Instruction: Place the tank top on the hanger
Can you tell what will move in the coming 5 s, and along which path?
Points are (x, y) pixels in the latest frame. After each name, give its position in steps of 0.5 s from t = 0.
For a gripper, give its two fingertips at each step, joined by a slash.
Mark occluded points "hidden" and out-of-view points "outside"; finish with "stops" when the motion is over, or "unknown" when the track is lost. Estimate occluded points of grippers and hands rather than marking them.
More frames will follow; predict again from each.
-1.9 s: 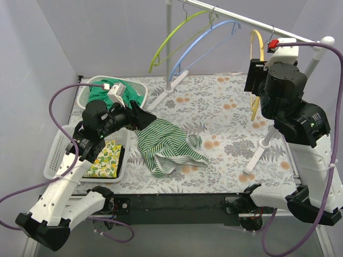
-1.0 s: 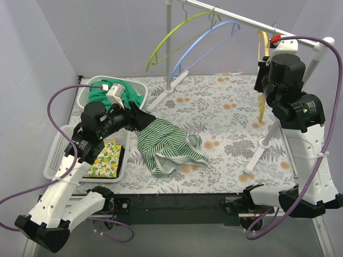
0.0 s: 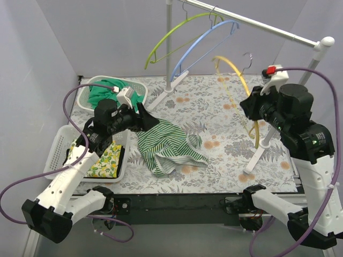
yellow hanger: (241, 97) (217, 141) (208, 158) (206, 162) (210, 164) (211, 165) (207, 163) (200, 160) (190, 156) (178, 148) (171, 142)
robot's left gripper: (149, 120)/(159, 121) (151, 150)/(159, 149) (151, 154)/(158, 152) (152, 156)/(158, 155) (153, 157)/(159, 156) (155, 159)/(158, 159) (155, 157)/(156, 157) (156, 147)/(157, 147) (157, 140)/(159, 140) (160, 130)/(162, 131) (156, 122)/(167, 126)
robot's right gripper: (241, 102)/(243, 102) (221, 147)/(222, 146) (217, 162)/(218, 161) (214, 166)/(215, 165) (214, 165)/(215, 164) (215, 168)/(216, 166) (211, 164)/(212, 163) (204, 162)/(205, 161) (195, 162)/(196, 161) (184, 152)/(184, 151) (179, 148)/(180, 147)

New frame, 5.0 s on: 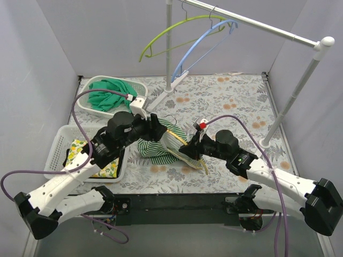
yellow hanger: (171, 142) (171, 142) (170, 142) (170, 140) (169, 138) (168, 138) (167, 136) (165, 132) (162, 128) (161, 125) (167, 121)
robot's left gripper: (156, 124)/(167, 127) (165, 121)/(174, 127) (168, 124)/(175, 129) (171, 125)/(173, 126) (169, 123)/(170, 124) (167, 123)/(169, 124) (167, 122)/(168, 122) (164, 118)/(165, 118) (160, 112)/(162, 113) (159, 111)/(161, 111) (167, 107)/(169, 107)
robot's right gripper: (179, 148)/(180, 147) (178, 148)/(179, 147) (178, 149)/(179, 148) (178, 147)/(183, 142) (202, 137)/(213, 134) (192, 156)/(200, 153) (196, 155)/(199, 154) (202, 150)/(202, 150) (208, 144)/(208, 144) (206, 136)/(206, 136) (192, 120)/(192, 120)

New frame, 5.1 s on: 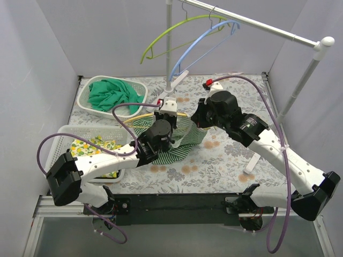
yellow hanger: (168, 120) (171, 104) (184, 93) (193, 115) (192, 122) (194, 124) (198, 125) (200, 125) (201, 125) (205, 126) (214, 124)
green and white striped tank top: (167, 138) (176, 132) (187, 123) (191, 141) (191, 145) (190, 146) (190, 146) (190, 146) (190, 146) (190, 144) (193, 141)
robot's left gripper: (169, 106)/(170, 107) (177, 91)/(178, 91) (181, 60)/(183, 61) (192, 108)/(194, 110) (191, 106)/(193, 107) (183, 100)/(197, 109) (167, 109)/(178, 114) (168, 108)/(177, 112) (179, 112)/(182, 114) (172, 105)/(173, 105) (165, 102)/(177, 104)
robot's right gripper: (192, 117)/(192, 117) (191, 103)/(199, 100) (221, 90)/(232, 79) (203, 128)/(213, 116) (205, 136)/(214, 126) (210, 137)/(211, 135) (213, 136)/(215, 135) (213, 137)/(214, 136) (213, 137)/(214, 136) (216, 137)/(218, 136) (225, 136)/(227, 135)

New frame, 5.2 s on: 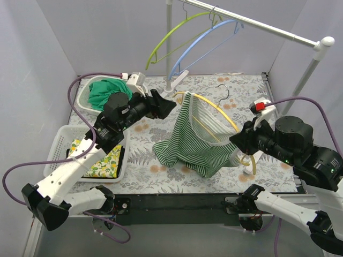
yellow hanger: (218, 123) (246, 100) (241, 81) (249, 71) (263, 65) (261, 65) (257, 67) (254, 72) stops
green and white striped tank top: (195, 140) (222, 122) (223, 110) (227, 99) (236, 90) (236, 92) (234, 94) (232, 96) (233, 97) stops
robot's left gripper: (163, 100)/(176, 103) (154, 91)/(166, 94) (157, 94)/(169, 98) (157, 95)/(169, 98) (156, 97)/(168, 101) (155, 106)/(167, 110) (154, 108)/(166, 112) (154, 108)/(166, 112) (153, 108)/(166, 113) (151, 108)/(165, 112) (144, 117)/(159, 119)
robot's right gripper: (230, 136)/(232, 135) (264, 110)/(267, 110) (240, 92)/(242, 91) (254, 75)/(256, 75) (262, 73)/(265, 74) (261, 72)/(264, 72) (254, 77)/(256, 77) (253, 81)/(256, 82) (247, 82)/(259, 83) (248, 84)/(269, 85) (184, 110)/(199, 101)

